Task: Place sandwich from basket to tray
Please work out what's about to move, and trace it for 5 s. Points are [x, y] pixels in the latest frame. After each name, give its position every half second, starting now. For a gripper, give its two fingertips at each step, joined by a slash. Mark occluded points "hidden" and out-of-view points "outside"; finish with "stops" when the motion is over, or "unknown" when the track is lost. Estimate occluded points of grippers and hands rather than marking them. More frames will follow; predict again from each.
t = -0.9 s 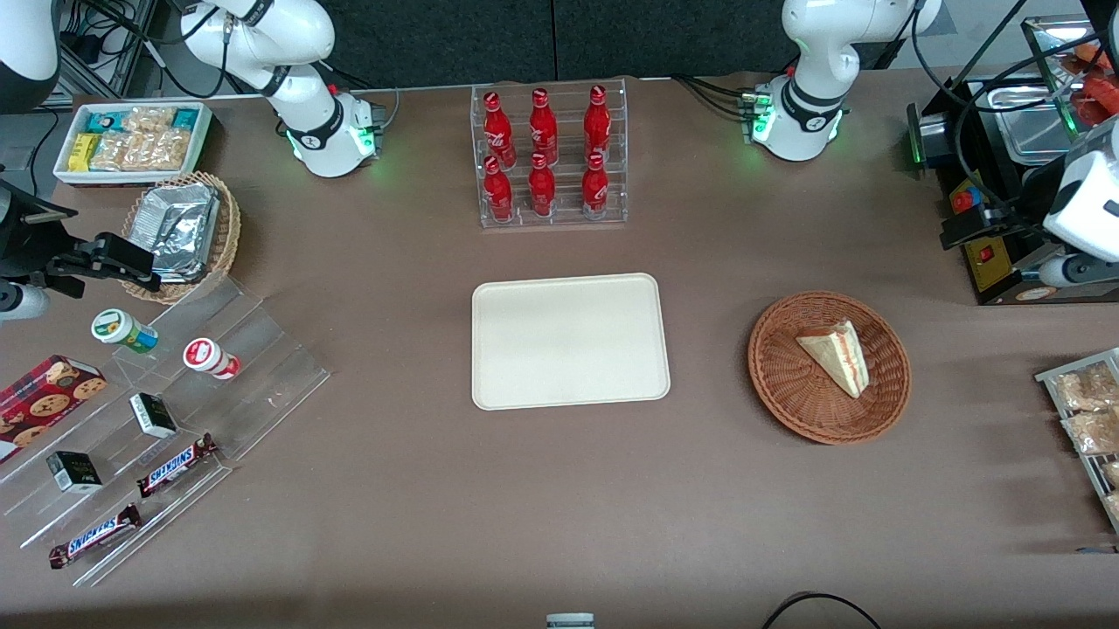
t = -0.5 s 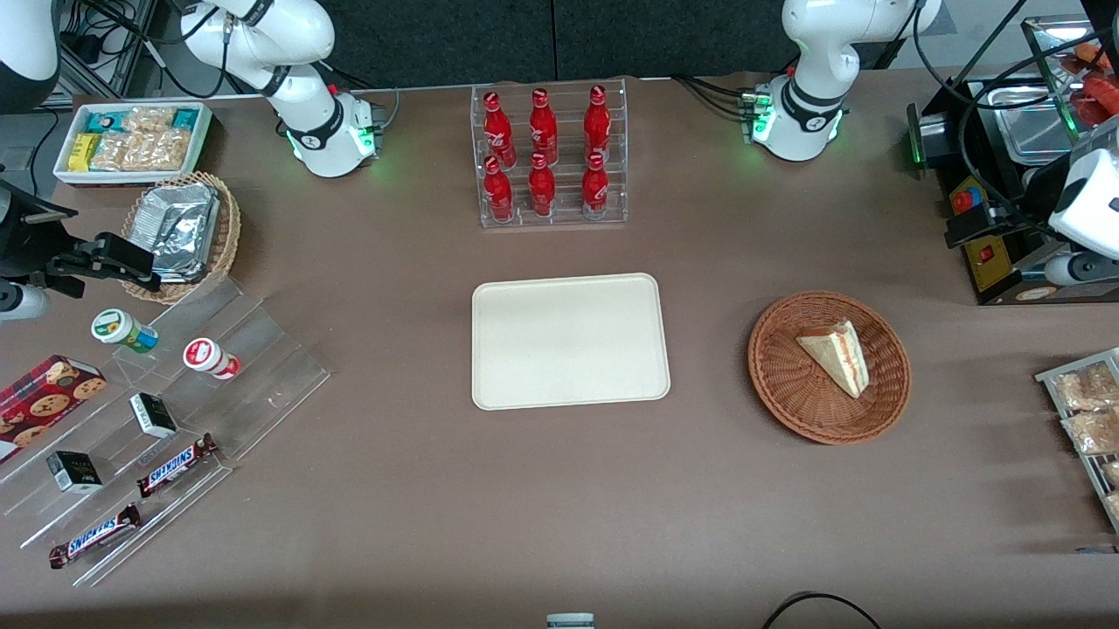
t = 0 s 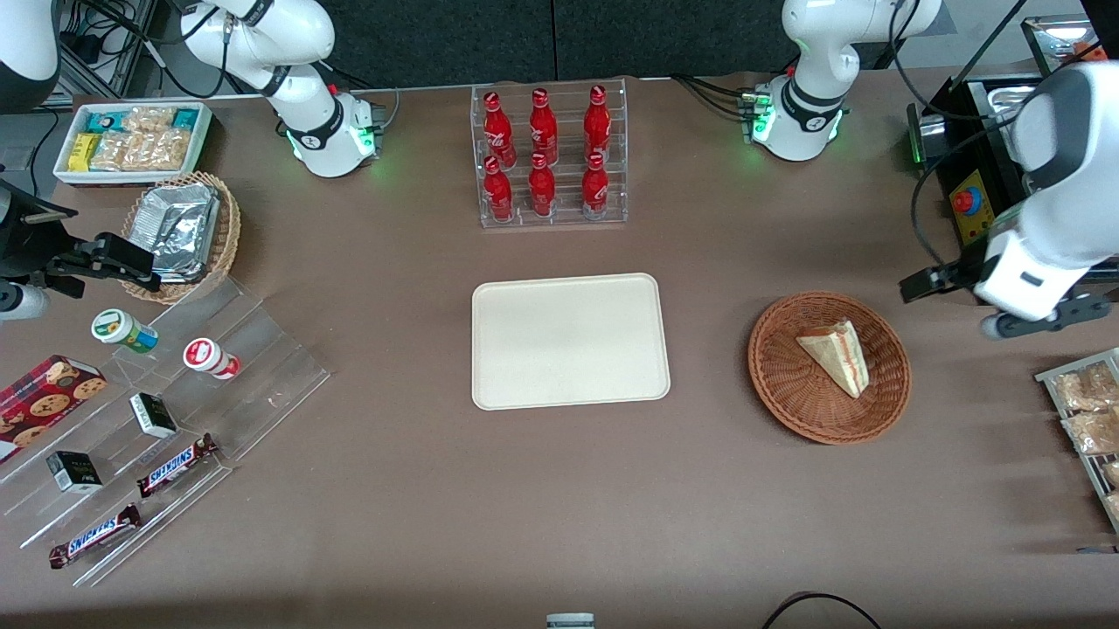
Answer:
triangular sandwich: [837, 356] [837, 356] [837, 356] [837, 356] [837, 356] [837, 356] [839, 351] [789, 350] [730, 351] [654, 353] [586, 351]
gripper: [908, 295]/[967, 281] [876, 334]/[920, 308] [861, 341]/[897, 310] [838, 344]/[872, 314] [827, 355]/[861, 326] [820, 356]/[851, 329] [827, 337]/[839, 327] [821, 330]/[828, 325] [729, 320]/[738, 318] [647, 324]/[655, 322] [586, 324]/[593, 324]

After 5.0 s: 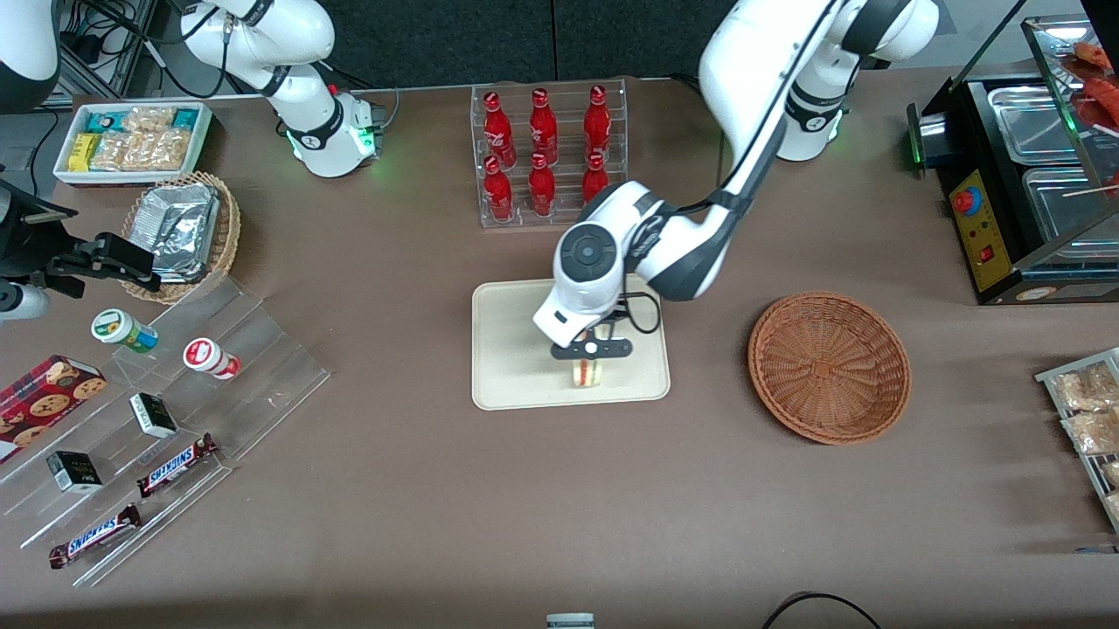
gripper: [586, 324]/[593, 324] [565, 321]/[573, 320] [568, 320]/[576, 319] [561, 318]/[582, 317] [548, 316]/[594, 311] [575, 323]/[625, 312] [638, 356]/[689, 336] [698, 353]/[752, 337] [806, 303]/[866, 296] [879, 258]/[943, 247] [941, 232]/[1010, 222]

